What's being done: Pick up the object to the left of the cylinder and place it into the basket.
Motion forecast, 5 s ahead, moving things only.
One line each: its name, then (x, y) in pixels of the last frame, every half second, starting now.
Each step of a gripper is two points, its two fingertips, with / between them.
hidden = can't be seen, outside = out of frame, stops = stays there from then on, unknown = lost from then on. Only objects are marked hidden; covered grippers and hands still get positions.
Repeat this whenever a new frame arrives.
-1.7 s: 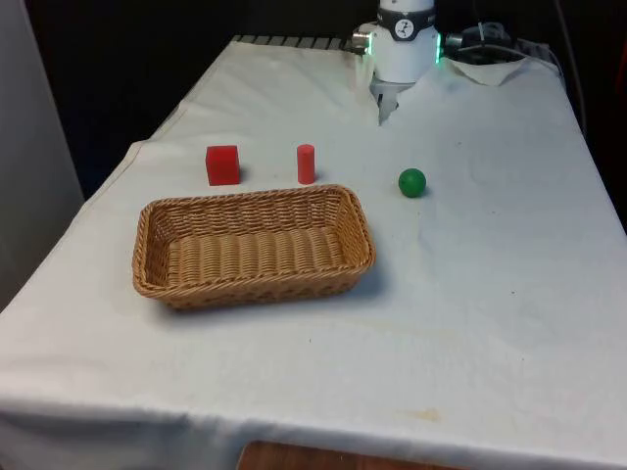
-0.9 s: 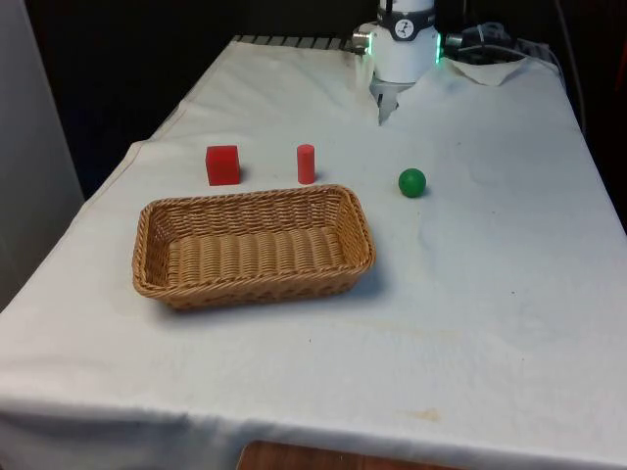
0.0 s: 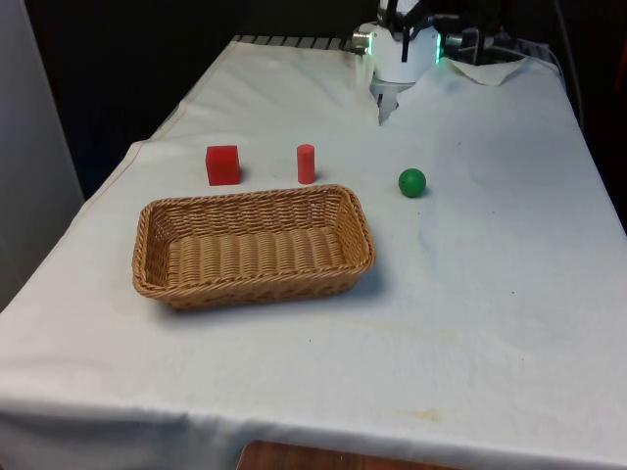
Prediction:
green ball: (412, 182) (412, 182) (412, 182) (412, 182) (412, 182) (412, 182) (412, 182) (412, 182) (412, 182) (407, 182) (400, 182)
black two-finger gripper: (404, 61)/(477, 64) (404, 87)/(475, 90) (405, 113)/(473, 117) (403, 139)/(467, 143) (391, 153)/(452, 161) (378, 164)/(438, 173) (373, 172)/(432, 181) (372, 177)/(431, 186) (371, 178)/(430, 187) (376, 182)/(423, 190) (382, 187)/(415, 193)

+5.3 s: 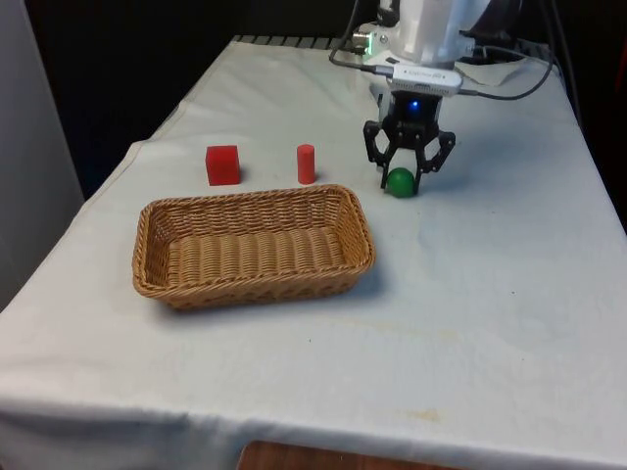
green ball: (400, 182) (399, 161) (390, 151) (373, 152) (351, 162) (316, 178) (282, 198) (264, 218) (261, 235) (261, 251) (262, 266)
black two-finger gripper: (383, 187)/(415, 192) (381, 168)/(414, 173) (371, 160)/(407, 164) (354, 161)/(391, 166) (331, 170)/(370, 177) (295, 186)/(334, 194) (262, 206)/(300, 214) (245, 225)/(281, 233) (238, 221)/(282, 230) (231, 202)/(287, 212) (225, 183)/(293, 194)

